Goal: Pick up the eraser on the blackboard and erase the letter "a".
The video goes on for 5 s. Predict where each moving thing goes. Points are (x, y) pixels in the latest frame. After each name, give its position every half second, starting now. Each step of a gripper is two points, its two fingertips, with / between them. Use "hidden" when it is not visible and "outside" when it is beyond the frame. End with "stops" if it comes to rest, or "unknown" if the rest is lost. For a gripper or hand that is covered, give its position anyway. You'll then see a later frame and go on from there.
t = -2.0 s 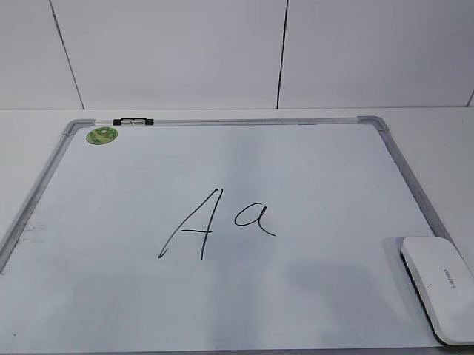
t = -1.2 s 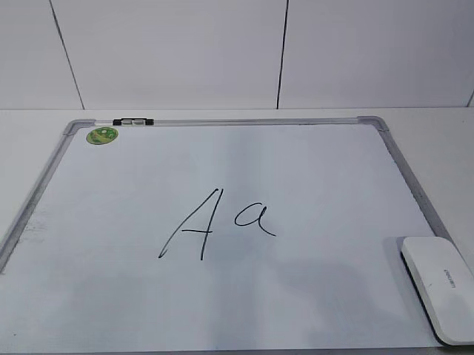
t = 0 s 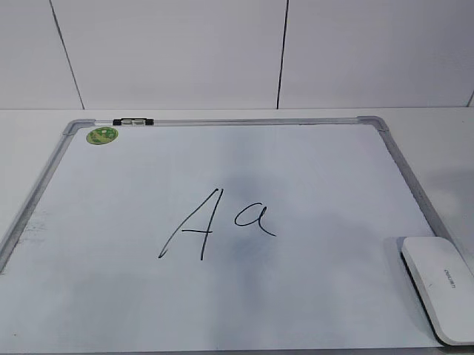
robot's right gripper: outside outside outside (456, 292)/outside (434, 298)/outside (427, 302)/outside (417, 296)/outside (415, 290)/(469, 289) (418, 288)/(468, 286) (415, 293)/(465, 290) (417, 295)/(462, 293)

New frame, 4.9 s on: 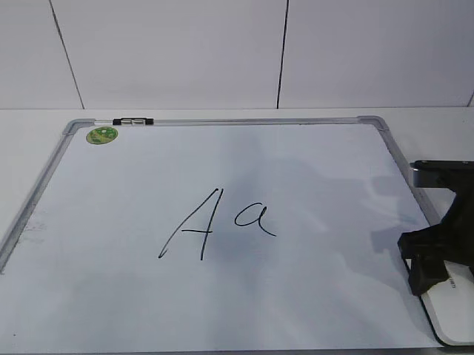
white board eraser: (446, 289) (446, 291) (449, 260) (438, 231) (410, 210) (387, 194) (386, 195) (387, 196) (388, 195) stops
robot's left gripper: outside outside outside outside outside outside outside outside (20, 160)/(37, 157) (44, 185)/(60, 183) (53, 202)/(68, 200)
robot's right gripper: (416, 295)/(462, 293) (418, 297)/(463, 295) (425, 270)/(472, 268) (389, 213)/(435, 207) (354, 191)/(400, 180) (351, 194)/(396, 181) (350, 195)/(395, 182) (351, 196)/(396, 183) (352, 196)/(397, 182) (355, 194)/(400, 180) (355, 194)/(400, 180)

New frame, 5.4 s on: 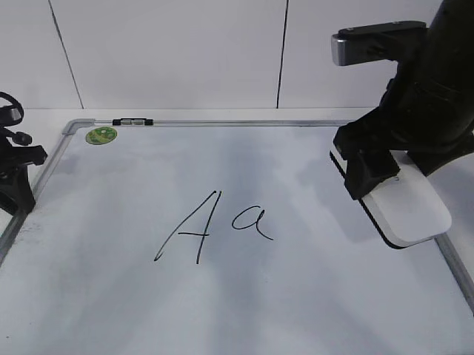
white board eraser: (391, 193) (388, 199) (364, 201) (328, 195) (310, 208) (298, 218) (291, 223) (276, 231) (266, 238) (266, 238) (272, 232)
robot's left gripper: (57, 202)/(66, 201) (60, 201)/(63, 200) (62, 200)/(64, 200) (63, 199)/(65, 199) stops
robot's right gripper: (356, 194)/(400, 180) (357, 193)/(402, 179) (334, 213)/(375, 199) (287, 191)/(323, 179) (274, 219)/(308, 207) (269, 227)/(303, 216) (266, 229)/(300, 218) (248, 239)/(281, 226) (236, 248)/(270, 232) (242, 244)/(276, 228) (250, 238)/(284, 224)

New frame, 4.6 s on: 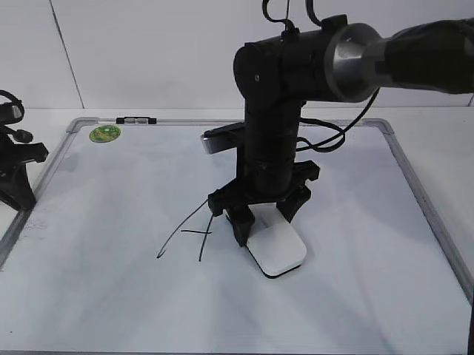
white board eraser: (267, 237) (273, 232) (290, 223) (294, 220) (283, 227) (266, 238) (264, 240) (276, 231) (293, 221) (322, 171) (358, 139)
robot's right gripper: (243, 243)/(277, 228) (251, 237)/(284, 223) (267, 227)/(301, 216) (271, 225)/(305, 213) (254, 235)/(288, 220) (236, 248)/(270, 230) (237, 247)/(271, 229) (252, 236)/(286, 222) (272, 224)/(305, 213) (294, 170)/(331, 160) (334, 135)/(375, 128)

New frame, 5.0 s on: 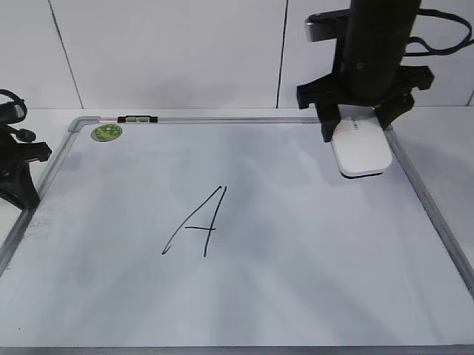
white board eraser: (358, 139) (377, 162) (397, 185) (406, 200) stops
robot's left gripper: (66, 197)/(67, 197) (66, 197)/(67, 197) (66, 197)/(67, 197) (66, 197)/(67, 197) (66, 197)/(67, 197) (65, 197)/(67, 197) (65, 198)/(68, 197) (46, 196)/(70, 191) (21, 138)/(49, 134) outside/(11, 77) outside
robot's right gripper: (334, 135)/(375, 128) (384, 130)/(425, 130) (385, 186)/(424, 186) (382, 202)/(419, 200) (384, 203)/(421, 201) (383, 203)/(421, 201) (380, 205)/(426, 202) (380, 205)/(426, 202) (383, 169)/(431, 167) (428, 71)/outside outside

